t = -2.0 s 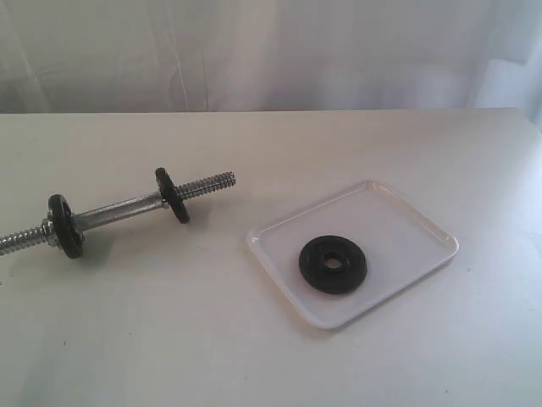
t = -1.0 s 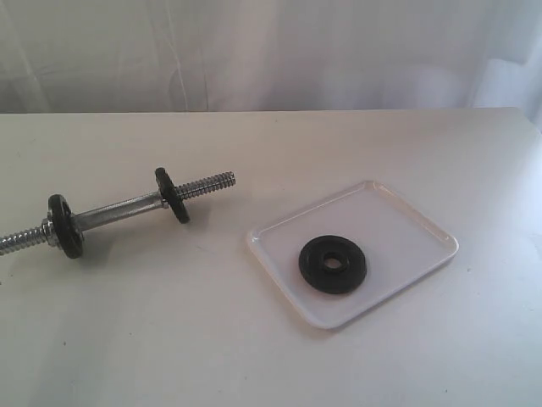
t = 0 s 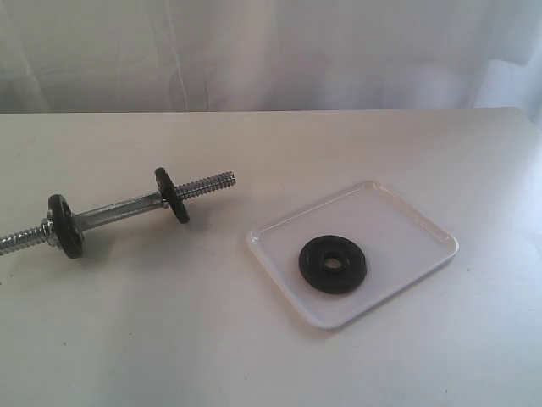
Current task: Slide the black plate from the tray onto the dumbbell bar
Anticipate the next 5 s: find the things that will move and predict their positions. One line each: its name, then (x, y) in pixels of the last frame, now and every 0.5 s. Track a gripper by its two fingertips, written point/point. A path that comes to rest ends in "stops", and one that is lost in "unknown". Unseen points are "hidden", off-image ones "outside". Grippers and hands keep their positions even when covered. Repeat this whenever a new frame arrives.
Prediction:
chrome dumbbell bar with plates: (119, 211) (119, 211) (119, 211) (119, 211) (119, 211) (119, 211) (119, 211) (116, 205) (109, 188) (105, 179) (105, 175)
robot's left gripper: outside (52, 148)/(55, 149) (135, 200)/(137, 201) (120, 187)/(153, 217) (128, 191)/(158, 220) (135, 212)/(157, 235) (143, 217)/(155, 230) (140, 216)/(149, 229) (137, 194)/(146, 209) (127, 170)/(135, 185) (127, 166)/(134, 182)

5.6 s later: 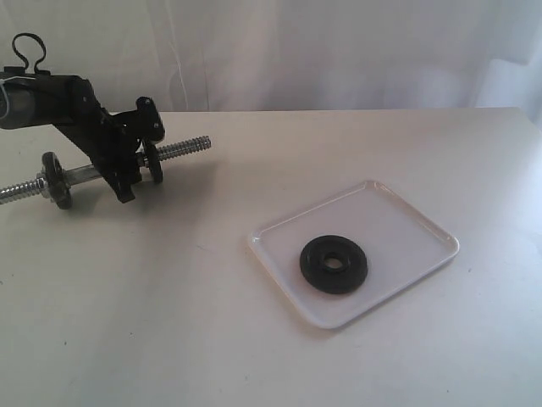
black weight plate: (333, 265) (333, 265) (333, 265) (333, 265) (333, 265) (333, 265) (333, 265) (333, 264) (337, 263) (340, 259) (334, 224)
robot's right gripper: outside outside outside (395, 193)/(395, 193) (331, 248)/(331, 248) (306, 271)/(356, 233) (311, 281)/(357, 241) (311, 287)/(355, 248) (313, 288)/(355, 250) (315, 283)/(358, 244) (311, 254)/(356, 226)

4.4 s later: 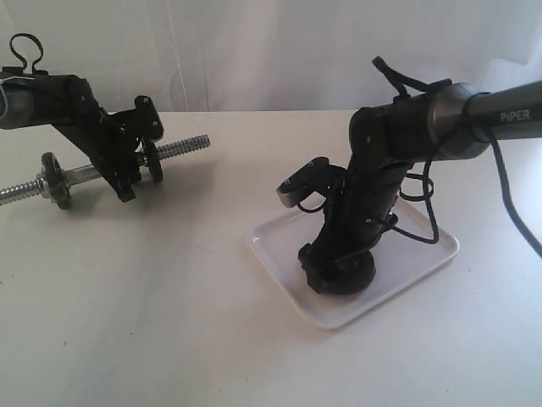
black weight plate: (341, 266) (335, 231) (329, 196) (324, 160) (306, 157) (289, 153) (287, 152) (286, 151) (286, 144) (282, 138) (279, 134)
chrome dumbbell bar with plates: (104, 170) (104, 170) (104, 170) (104, 170) (120, 172) (135, 175) (133, 178) (147, 179) (153, 174) stops
robot's left gripper: (129, 165)/(137, 181) (130, 165)/(138, 181) (130, 165)/(139, 180) (130, 165)/(139, 180) (141, 164)/(148, 180) (170, 176)/(174, 192) (165, 181)/(168, 197) (186, 179)/(188, 194) (190, 168)/(193, 183) stops
robot's right gripper: (315, 286)/(358, 248) (308, 268)/(352, 236) (319, 208)/(363, 195) (298, 163)/(337, 160) (280, 145)/(312, 145) (271, 152)/(299, 157) (269, 150)/(296, 155) (269, 145)/(293, 151) (270, 142)/(291, 152) (268, 128)/(288, 141) (268, 130)/(288, 139)

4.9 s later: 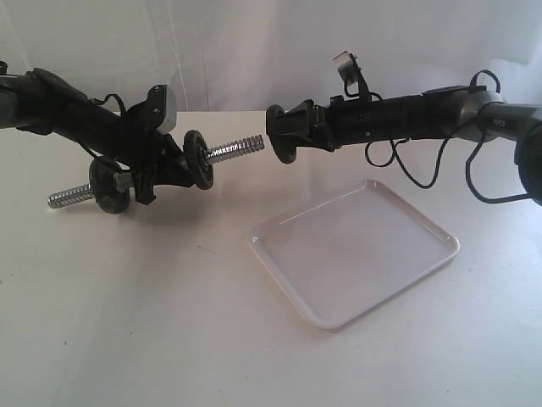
black weight plate: (281, 135) (271, 131) (266, 133) (268, 141) (269, 142) (268, 145) (263, 147) (261, 149) (260, 153) (258, 157) (252, 159)
robot's left gripper: (191, 167)/(193, 183) (194, 163)/(196, 179) (194, 164)/(197, 180) (196, 165)/(198, 181) (197, 165)/(199, 181) (200, 167)/(202, 183) (199, 167)/(201, 183) (195, 167)/(197, 183) (196, 175)/(197, 191) (195, 175)/(196, 190) (191, 179)/(191, 195)
robot's right gripper: (268, 129)/(288, 139) (264, 126)/(284, 134) (251, 134)/(272, 138) (251, 138)/(273, 141) (255, 140)/(275, 146) (250, 144)/(271, 151) (248, 143)/(268, 151) (241, 142)/(262, 150) (247, 161)/(265, 159) (240, 148)/(262, 165) (230, 153)/(253, 169)

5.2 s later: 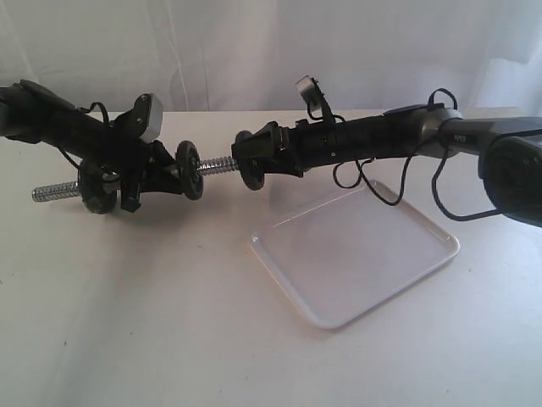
black weight plate: (249, 160) (222, 158) (221, 159) (221, 160) (207, 187) (199, 201) (208, 183) (213, 172) stops
chrome dumbbell bar with plates: (144, 178) (151, 175) (151, 175) (151, 176) (140, 187) (133, 192) (141, 183) (146, 177) stops
robot's left gripper: (191, 178)/(191, 194) (193, 172)/(192, 189) (193, 172)/(192, 189) (193, 173)/(191, 190) (189, 187)/(185, 205) (172, 201)/(164, 218) (189, 178)/(189, 195) stops
robot's right gripper: (230, 153)/(252, 166) (208, 149)/(228, 164) (207, 150)/(227, 164) (204, 153)/(225, 165) (218, 133)/(239, 147) (232, 137)/(253, 143) (286, 139)/(287, 139) (391, 135)/(391, 135) (500, 156)/(501, 156) outside outside

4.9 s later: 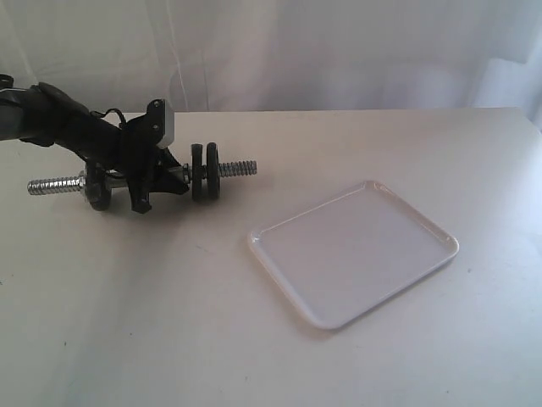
black weight plate: (213, 171) (213, 171) (220, 171) (258, 175) (287, 170) (303, 159) (293, 116) (292, 157) (291, 168) (293, 165) (288, 159)
chrome dumbbell bar with plates: (146, 176) (146, 176) (157, 176) (196, 179) (227, 178) (246, 174) (247, 153) (240, 179) (236, 187) (237, 183) (232, 176)
robot's left gripper: (188, 175)/(190, 191) (188, 176)/(190, 192) (193, 175)/(195, 192) (242, 180)/(243, 198) (259, 172)/(263, 189) (281, 160)/(287, 177) (275, 125)/(289, 136) (274, 161)/(287, 174) (268, 176)/(280, 189) (263, 143)/(297, 172) (266, 135)/(296, 165)

